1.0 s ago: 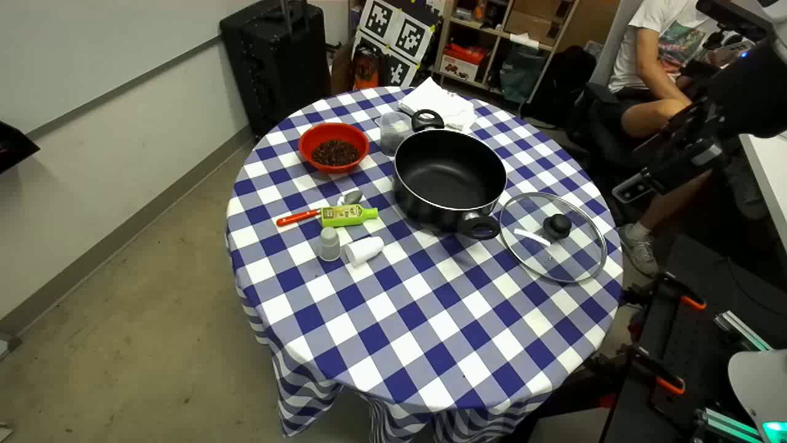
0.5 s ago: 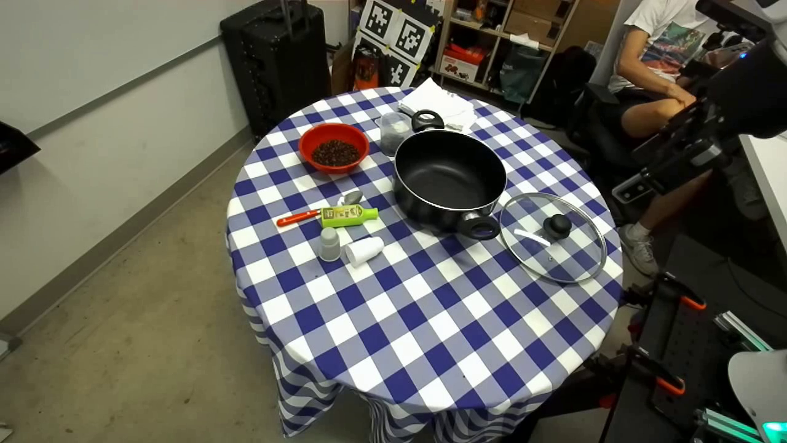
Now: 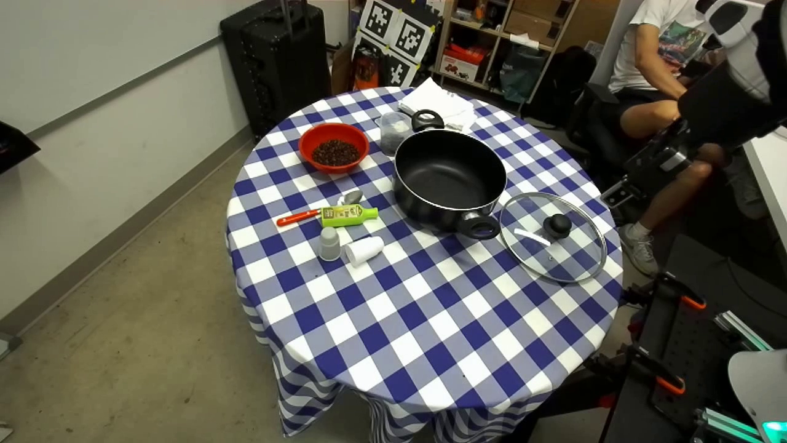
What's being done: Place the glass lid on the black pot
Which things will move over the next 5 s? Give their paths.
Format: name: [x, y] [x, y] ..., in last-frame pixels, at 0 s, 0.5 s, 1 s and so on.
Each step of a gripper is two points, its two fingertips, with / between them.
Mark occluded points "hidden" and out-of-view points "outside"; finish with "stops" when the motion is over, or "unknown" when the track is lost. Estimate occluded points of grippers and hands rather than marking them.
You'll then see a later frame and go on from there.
glass lid with black knob: [552, 237] [552, 237] [552, 237] [552, 237] [552, 237] [552, 237] [552, 237] [552, 237] [551, 237] [575, 198] [598, 158]
gripper: [627, 168]/[605, 199] [618, 186]/[585, 197] [594, 210]/[557, 211] [586, 215]/[548, 214] [582, 224]/[545, 224] [584, 229]/[547, 230] [580, 223]/[543, 223] [573, 224]/[544, 224] [566, 226]/[547, 225] [589, 219]/[569, 219] [622, 148]/[600, 151]

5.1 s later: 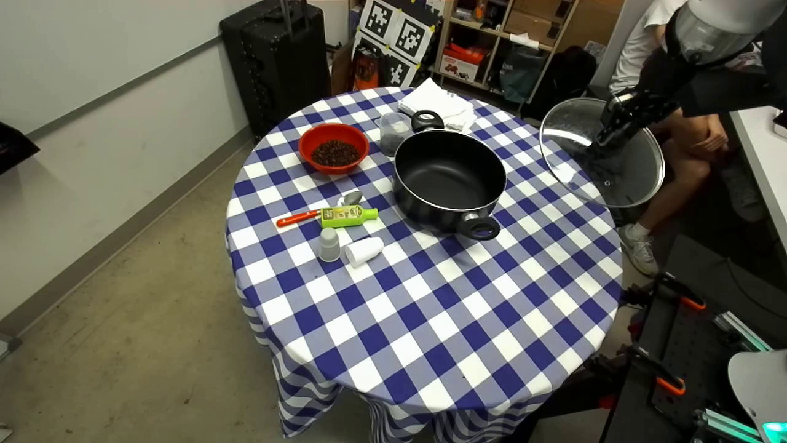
glass lid with black knob: [601, 153] [540, 145] [478, 137] [442, 140] [446, 153] [448, 157] [450, 159] [452, 163] stops
gripper: [622, 136]/[600, 140] [563, 69]/[544, 78] [477, 100]/[464, 112] [456, 118]/[444, 130] [458, 133]/[446, 145] [461, 135]/[449, 147] [462, 136]/[451, 147] [464, 142]/[453, 153] [465, 144]/[454, 155] [465, 144]/[454, 156] [468, 134]/[448, 155]

